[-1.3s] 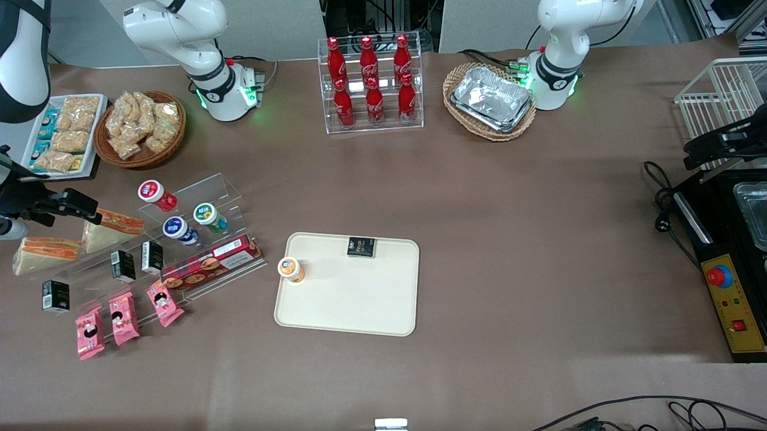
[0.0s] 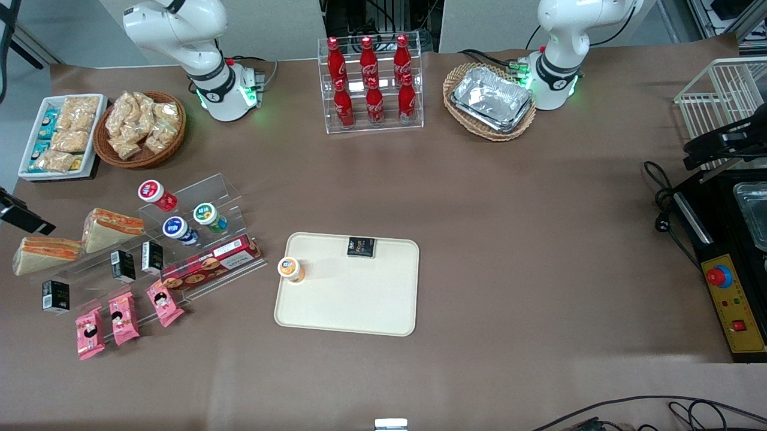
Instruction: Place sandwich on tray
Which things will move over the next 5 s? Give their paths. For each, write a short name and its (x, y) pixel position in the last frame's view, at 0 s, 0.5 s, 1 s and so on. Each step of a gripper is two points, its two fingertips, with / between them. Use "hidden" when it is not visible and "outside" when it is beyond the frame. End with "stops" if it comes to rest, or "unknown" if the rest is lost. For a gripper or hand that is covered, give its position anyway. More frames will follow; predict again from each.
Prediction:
wrapped triangular sandwich: (44, 254) (44, 254) (44, 254) (44, 254) (44, 254) (45, 254) (46, 256) (32, 258) (70, 261) (152, 266) (233, 270)
gripper: (26, 210)/(53, 231) (22, 203)/(29, 238) (10, 209)/(6, 246) (19, 227)/(12, 262) (26, 234)/(17, 268) (41, 240)/(32, 274) (45, 254)/(41, 270) (24, 261)/(23, 272) (32, 263)/(32, 272) (119, 266)/(119, 276) (221, 267)/(220, 277)

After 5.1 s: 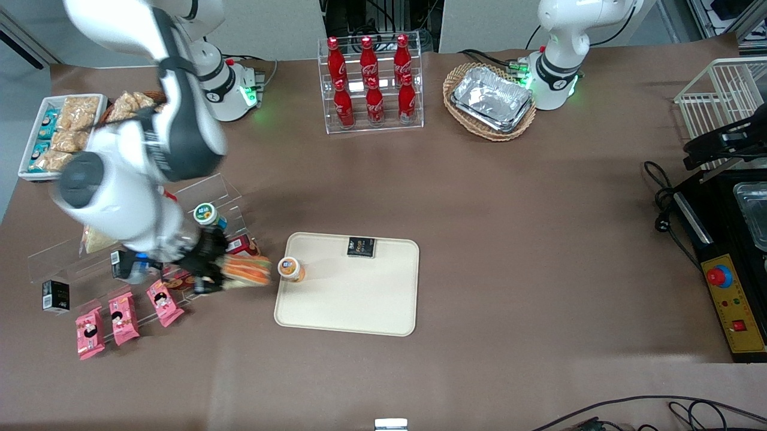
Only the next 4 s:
wrapped triangular sandwich: (246, 271) (286, 285) (326, 300) (349, 309) stops
gripper: (234, 270)/(232, 280) (301, 291)/(298, 300) (338, 303)/(334, 311) (351, 305)/(348, 311) (355, 297)/(349, 313) (354, 291)/(342, 322) (304, 277)/(303, 313) (200, 280)/(220, 311) (102, 273)/(136, 288)

